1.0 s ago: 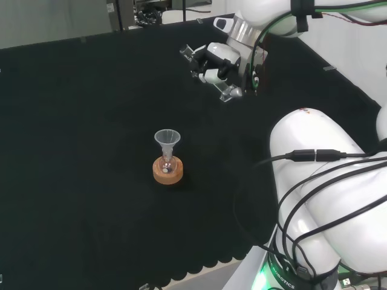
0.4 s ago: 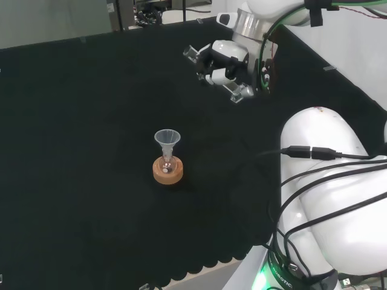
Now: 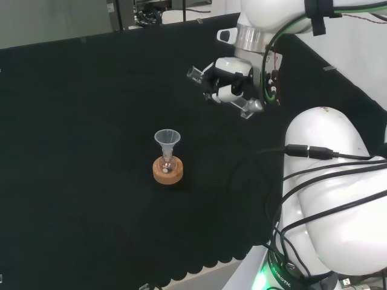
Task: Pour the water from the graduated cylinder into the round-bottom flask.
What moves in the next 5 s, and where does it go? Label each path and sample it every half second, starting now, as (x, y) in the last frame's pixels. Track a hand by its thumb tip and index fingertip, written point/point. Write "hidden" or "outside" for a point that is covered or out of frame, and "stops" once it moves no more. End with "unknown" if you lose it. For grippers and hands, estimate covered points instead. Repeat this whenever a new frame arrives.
clear graduated cylinder: (221, 92) (224, 105) (220, 112) (219, 117) (215, 122) (213, 127) (212, 126) (210, 126) (208, 125) (215, 123) (209, 123)
five-fingered robot hand: (207, 97)/(204, 83) (211, 112)/(206, 100) (207, 120)/(201, 109) (206, 127)/(199, 117) (203, 133)/(195, 123) (202, 138)/(193, 129) (200, 138)/(192, 129) (199, 138)/(190, 130) (198, 138)/(189, 130) (204, 136)/(195, 128) (199, 137)/(189, 130)

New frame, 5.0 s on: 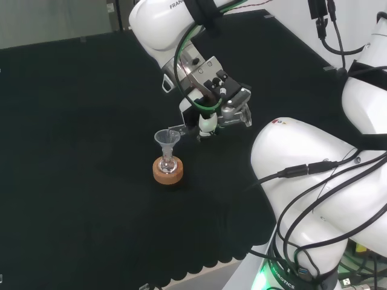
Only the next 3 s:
clear graduated cylinder: (209, 123) (212, 121) (208, 123) (201, 124) (205, 120) (214, 111) (216, 106)
five-fingered robot hand: (199, 137)/(189, 130) (201, 135)/(192, 128) (197, 137)/(188, 129) (190, 138)/(181, 130) (194, 133)/(185, 124) (202, 121)/(195, 110) (204, 113)/(199, 101)

